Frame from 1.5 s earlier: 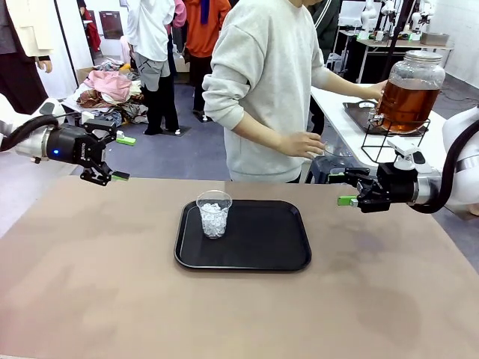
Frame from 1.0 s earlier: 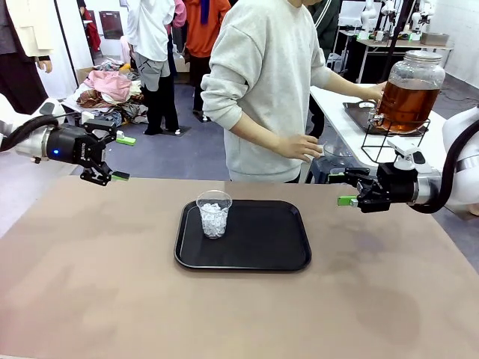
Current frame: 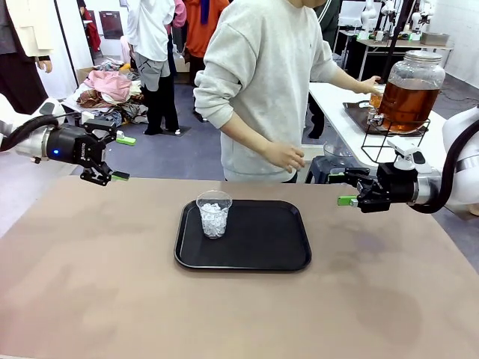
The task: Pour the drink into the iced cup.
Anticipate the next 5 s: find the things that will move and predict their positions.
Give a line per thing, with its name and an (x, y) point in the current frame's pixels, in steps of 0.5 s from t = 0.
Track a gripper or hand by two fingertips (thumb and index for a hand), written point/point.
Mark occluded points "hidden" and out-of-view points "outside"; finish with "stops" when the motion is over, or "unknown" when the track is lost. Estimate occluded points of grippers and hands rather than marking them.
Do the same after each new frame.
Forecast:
hand on the left: (299, 152)/(304, 156) (281, 158)/(283, 162) (263, 164)/(262, 168) (245, 168)/(242, 174) (229, 172)/(225, 179) (216, 174)/(211, 178) (204, 173)/(201, 177) (196, 176)/(189, 180) (196, 177)/(189, 180) (201, 177)/(194, 181) (204, 178)/(197, 182)
hand on the right: (380, 93)/(380, 78) (349, 116)/(350, 105) (317, 139)/(320, 133) (293, 161)/(298, 158) (296, 172)/(302, 172) (276, 169)/(275, 175) (243, 165)/(230, 177) (234, 175)/(220, 193) (229, 177)/(215, 195) stops

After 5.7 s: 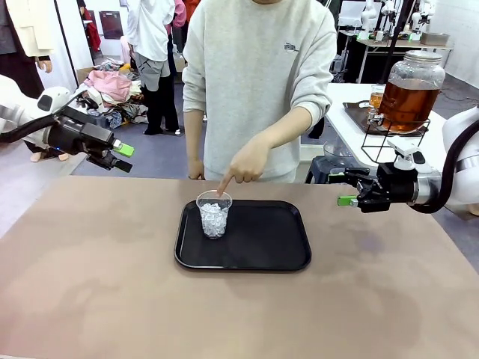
hand on the right: (234, 177)/(219, 195) (233, 177)/(218, 195) (233, 177)/(218, 195) (232, 176)/(217, 194) (232, 176)/(217, 194) (232, 176)/(217, 193) (231, 175)/(216, 192) (235, 176)/(218, 193) (234, 174)/(216, 189) (266, 178)/(262, 187) (289, 180)/(294, 185)
robot's left gripper: (132, 154)/(131, 168) (132, 156)/(131, 167) (145, 176)/(145, 173) (155, 188)/(157, 181) (154, 186)/(155, 179) (156, 200)/(161, 185) (167, 210)/(171, 191) (172, 212)/(175, 192) (172, 212)/(175, 193) (180, 219)/(184, 200) (191, 223)/(194, 203)

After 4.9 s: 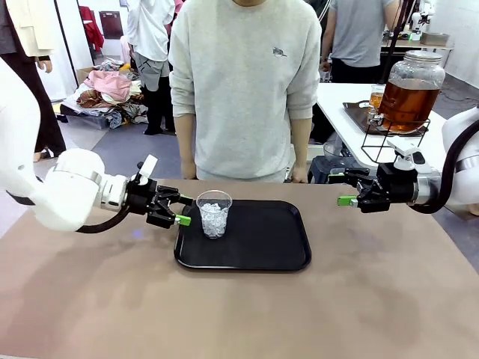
clear plastic cup with ice: (214, 215) (214, 215) (214, 215) (214, 215) (214, 215) (214, 214) (215, 214) (216, 213) (219, 204) (223, 179) (225, 162)
hand on the right: (293, 180)/(299, 185) (283, 180)/(288, 185) stops
robot's left gripper: (189, 222)/(192, 202) (195, 224)/(198, 204) (200, 224)/(203, 205) (205, 226)/(208, 207) (210, 227)/(213, 208) (214, 228)/(217, 209) (216, 227)/(220, 209) (221, 225)/(224, 212) (226, 217)/(227, 205) (231, 186)/(230, 175) (233, 164)/(231, 154)

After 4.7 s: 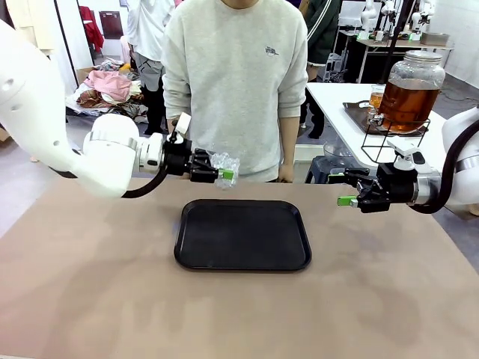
clear plastic cup with ice: (225, 166) (226, 159) (226, 156) (226, 156) (226, 156) (226, 156) (227, 156) (227, 156) (226, 156) stops
hand on the left: (191, 178)/(186, 182) (198, 177)/(193, 181) (214, 165)/(208, 171) (236, 141)/(218, 145) (247, 131)/(217, 131) (244, 141)/(218, 144) (242, 142)/(216, 147) (243, 141)/(217, 147) (242, 141)/(216, 147) (241, 139)/(215, 145) (239, 138)/(213, 144)
hand on the right: (279, 180)/(284, 185) (280, 180)/(285, 184) (280, 180)/(285, 184) (279, 180)/(284, 184) (280, 179)/(285, 182) (282, 177)/(287, 180) (287, 178)/(292, 181) (296, 180)/(302, 184) (301, 181)/(307, 185) stops
robot's left gripper: (233, 174)/(232, 163) (233, 164)/(231, 154) (233, 165)/(231, 155) (233, 165)/(231, 155) (233, 165)/(231, 155) (233, 165)/(231, 155) (233, 165)/(231, 155) (233, 165)/(231, 155) (233, 165)/(231, 155) (228, 167)/(226, 152) (208, 171)/(206, 156)

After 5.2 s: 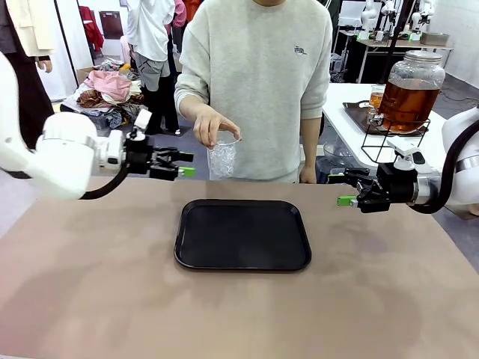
clear plastic cup with ice: (222, 154) (220, 155) (220, 156) (226, 159) (275, 147) (327, 130) (350, 140) (360, 138) stops
hand on the left: (239, 138)/(213, 144) (237, 138)/(210, 144) (237, 139)/(210, 145) (242, 144)/(219, 152) (287, 135)/(278, 142) (343, 116)/(339, 123) (377, 99)/(382, 101) (380, 104)/(385, 104) (381, 102)/(385, 105) stops
hand on the right: (301, 181)/(307, 185) (301, 181)/(307, 185) (300, 181)/(306, 185) (296, 179)/(302, 182) (294, 151)/(302, 158) (317, 126)/(329, 123) (346, 137)/(353, 129) (353, 136)/(363, 129) stops
robot's left gripper: (192, 174)/(191, 159) (157, 190)/(160, 171) stops

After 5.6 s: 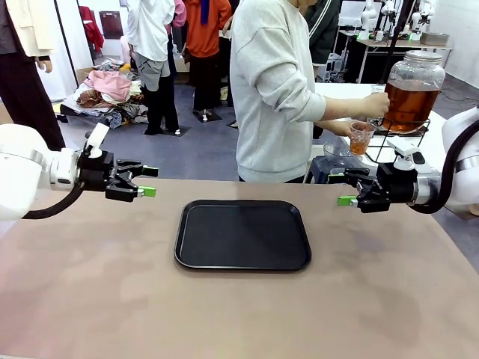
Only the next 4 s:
clear plastic cup with ice: (361, 138) (361, 138) (361, 138) (357, 138) (350, 128) (352, 106) (373, 105) (378, 107) (378, 108)
hand on the left: (385, 98)/(388, 104) (384, 98)/(389, 104) (382, 98)/(386, 103) (378, 96)/(382, 99) (362, 109)/(368, 110) (320, 147)/(327, 150) (297, 175)/(293, 179) (290, 179)/(284, 183) (287, 179)/(281, 183)
hand on the right: (352, 135)/(364, 128) (353, 135)/(364, 128) (352, 135)/(364, 128) (349, 135)/(360, 127) (345, 126)/(356, 118) (351, 104)/(362, 98) (374, 103)/(381, 95) (375, 111)/(384, 100) (373, 111)/(382, 100)

